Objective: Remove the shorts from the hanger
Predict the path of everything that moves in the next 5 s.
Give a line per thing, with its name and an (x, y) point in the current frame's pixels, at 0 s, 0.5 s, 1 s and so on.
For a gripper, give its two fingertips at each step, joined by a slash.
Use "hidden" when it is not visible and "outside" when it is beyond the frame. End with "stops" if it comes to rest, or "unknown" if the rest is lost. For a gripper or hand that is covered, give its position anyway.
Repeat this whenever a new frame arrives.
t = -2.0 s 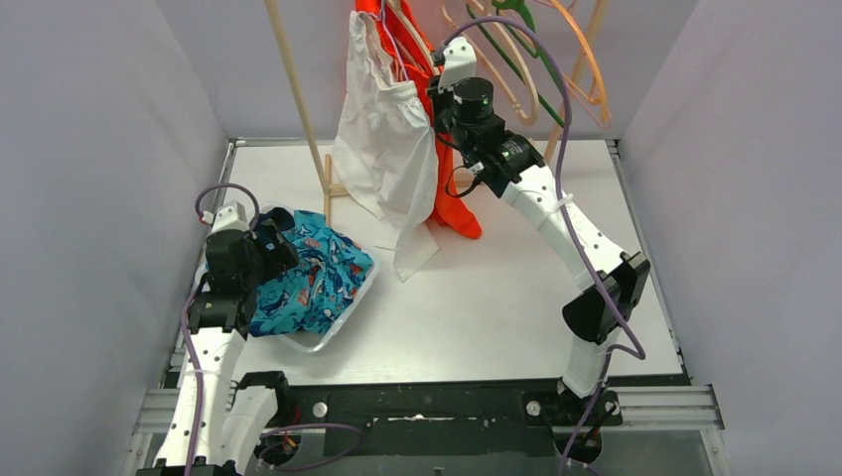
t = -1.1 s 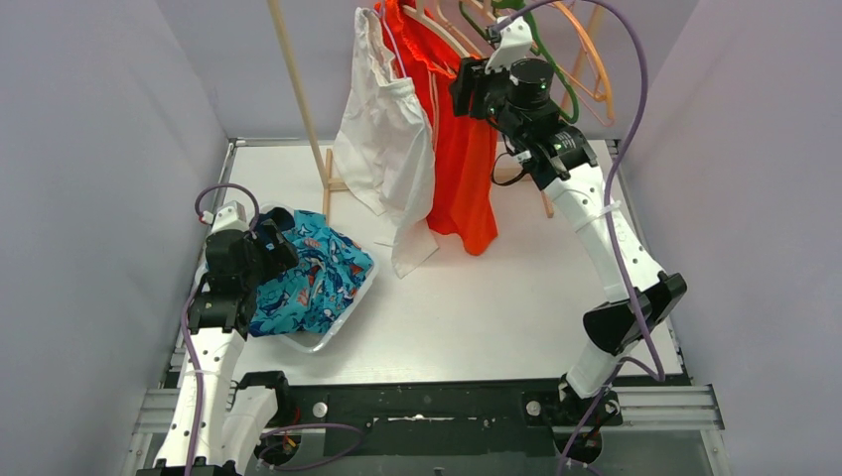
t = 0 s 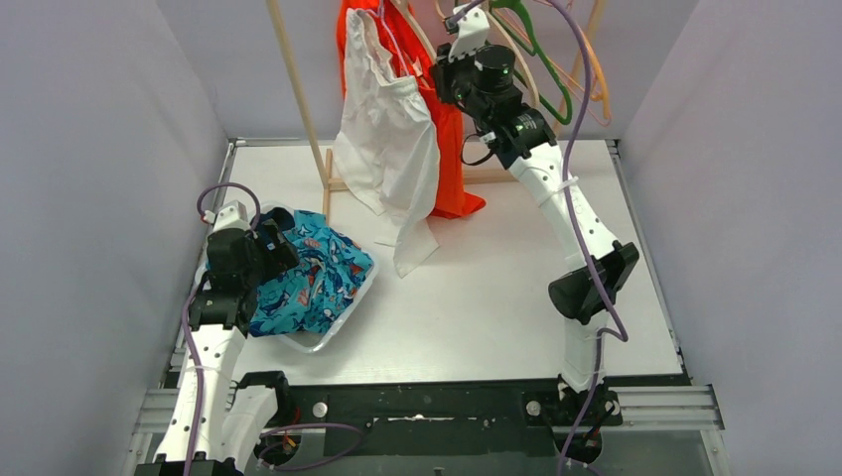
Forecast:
orange shorts: (416, 110) (418, 116) (439, 124) (452, 137) (482, 203) (492, 261) (491, 276) (493, 285) (495, 297) (496, 309) (496, 316)
beige wooden hanger: (413, 29) (417, 32) (442, 34) (460, 56) (489, 135) (501, 216) (485, 237) (477, 252) (478, 261) (479, 270) (481, 273)
robot's left gripper: (263, 260)/(293, 247) (263, 260)/(293, 247) (263, 260)/(293, 247) (263, 259)/(293, 247) (266, 254)/(298, 239) (313, 227)/(340, 217) (393, 253)/(426, 252) (436, 251)/(450, 251) (425, 242)/(425, 242) stops
robot's right gripper: (435, 68)/(437, 67) (436, 69)/(438, 69) (457, 64)/(460, 64) (474, 86)/(476, 85) (513, 181)/(515, 181) (526, 261)/(528, 261) (517, 282)/(519, 281) (511, 295)/(513, 294) (519, 301)/(521, 300) (533, 323)/(534, 321) (533, 321)/(534, 320)

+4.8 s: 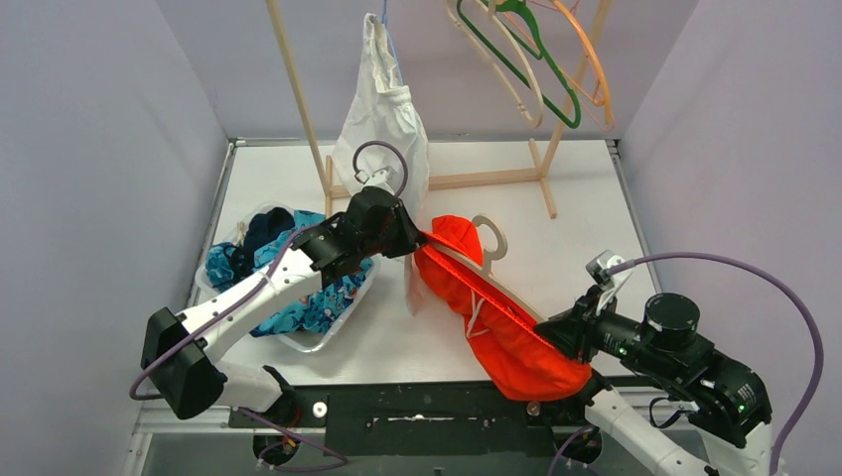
orange shorts: (497, 316) (493, 316) (499, 319) (491, 313) (488, 308) (487, 305) (481, 309) stops
beige wooden hanger: (483, 272) (476, 274) (484, 267) (532, 214) (514, 200) (491, 169) (480, 183) (475, 189) (471, 187) (466, 178) (470, 171)
robot's left gripper: (421, 238)/(421, 238) (405, 241)/(405, 241) (407, 249)/(407, 249) (421, 260)/(421, 260) (433, 267)/(433, 267) (443, 294)/(443, 294) (430, 267)/(456, 272) (452, 236)/(472, 230) (470, 233)/(473, 232) (471, 215)/(474, 214) (479, 212)/(481, 211)
robot's right gripper: (535, 325)/(537, 323) (535, 323)/(537, 321) (552, 328)/(554, 326) (551, 307)/(553, 305) (528, 272)/(530, 271) (501, 238)/(503, 237) (494, 249)/(496, 248) (492, 258)/(494, 257) (494, 266)/(506, 262) (508, 278)/(530, 273) (504, 264)/(507, 263)

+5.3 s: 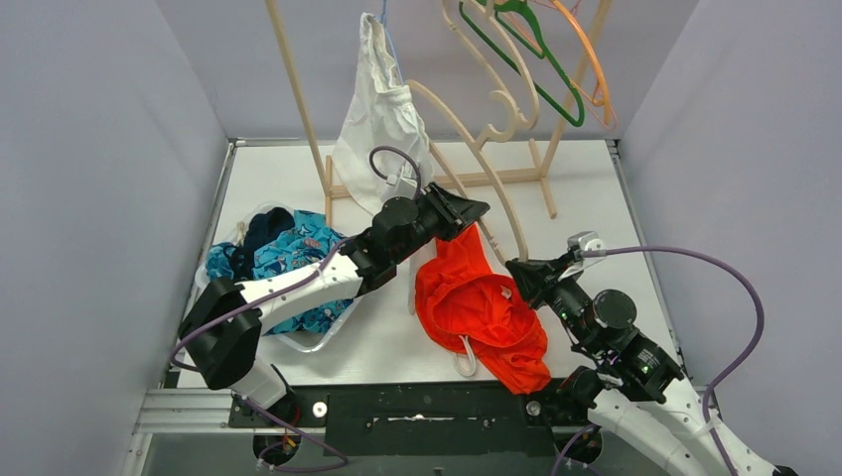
beige wooden hanger: (475, 167) (480, 140) (468, 96) (459, 58) (455, 46) (460, 51) (463, 53) stops
robot's left gripper: (484, 209)/(487, 206) (482, 224)/(497, 219) (461, 251)/(483, 256) (444, 251)/(469, 258) (452, 259)/(476, 267) (461, 269)/(486, 277) (447, 284)/(473, 290) (449, 321)/(475, 324) (461, 342)/(487, 338) (460, 325)/(480, 312) (466, 319)/(486, 306)
robot's right gripper: (510, 258)/(511, 258) (514, 230)/(516, 229) (497, 182)/(499, 182) (499, 130)/(500, 130) (490, 116)/(492, 116) (486, 121)/(497, 119) (510, 205)/(541, 201) (513, 277)/(545, 285) (512, 301)/(515, 302) (493, 324)/(493, 324) (471, 345)/(471, 345)

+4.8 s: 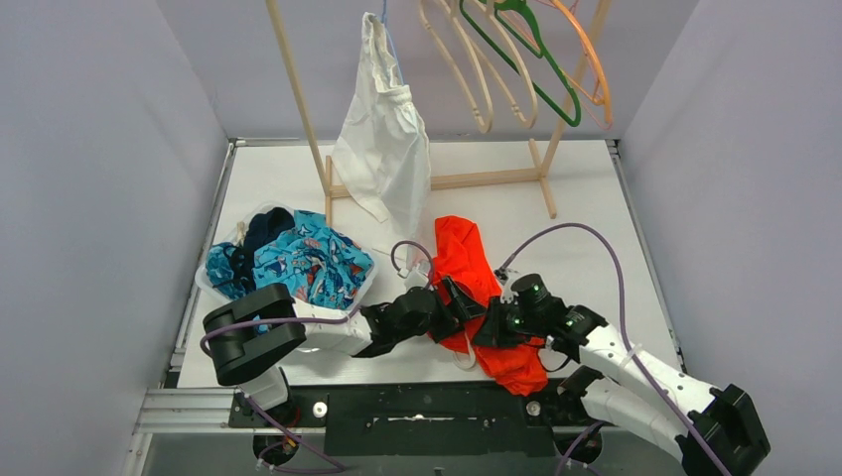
orange shorts: (483, 310) (482, 310) (483, 312) (479, 322) (476, 329) (475, 329) (471, 327) (447, 305) (411, 281) (353, 264) (273, 227)
robot's left gripper: (464, 321)/(484, 308) (463, 314)/(480, 303) (464, 317)/(465, 317) (476, 298)/(477, 298) (480, 336)/(481, 337) (460, 326)/(486, 345) (468, 341)/(478, 349) (442, 313)/(446, 316) (399, 278)/(405, 279) (340, 259)/(346, 259) (268, 208)/(274, 206)
robot's right gripper: (475, 342)/(475, 342) (471, 352)/(471, 352) (479, 309)/(495, 309) (530, 267)/(554, 276) (542, 269)/(565, 282) (554, 271)/(578, 289) (564, 274)/(585, 293) (563, 275)/(585, 295) (560, 272)/(581, 291) (550, 270)/(573, 288) (542, 268)/(566, 286)

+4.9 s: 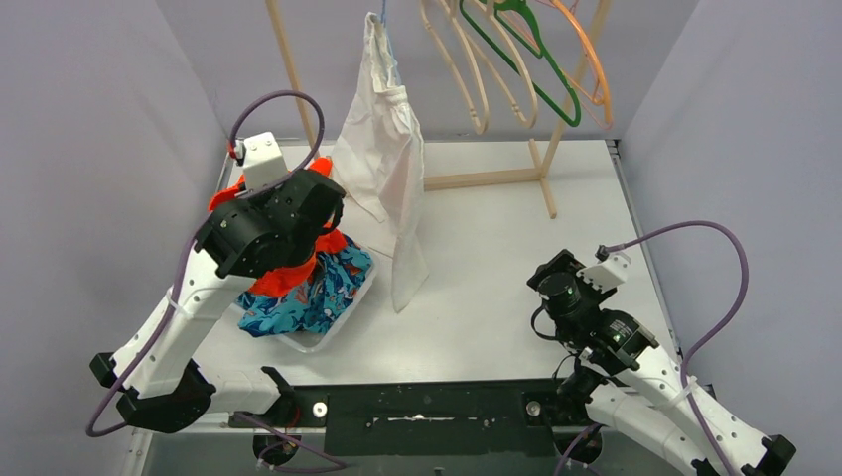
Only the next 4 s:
orange shorts: (278, 227) (280, 245) (292, 268) (296, 274) (292, 270) (292, 282) (288, 288) (282, 284) (282, 284)
white basket with blue patterned clothes: (288, 277) (288, 277) (288, 277) (288, 277) (288, 277) (280, 291) (273, 303) stops
robot's left gripper: (271, 210)/(277, 208) (252, 226)/(258, 224) (299, 270)/(303, 268) (287, 263)/(312, 249) (287, 218)/(317, 207) (305, 254)/(310, 251) (297, 258)/(309, 252) (247, 223)/(278, 205) (244, 224)/(277, 207)
robot's right gripper: (542, 268)/(566, 285) (538, 266)/(563, 282) (533, 267)/(561, 283) (535, 265)/(563, 281) (536, 265)/(564, 281) (539, 266)/(569, 281) (543, 262)/(575, 277) (556, 236)/(599, 249) (602, 219)/(643, 239)

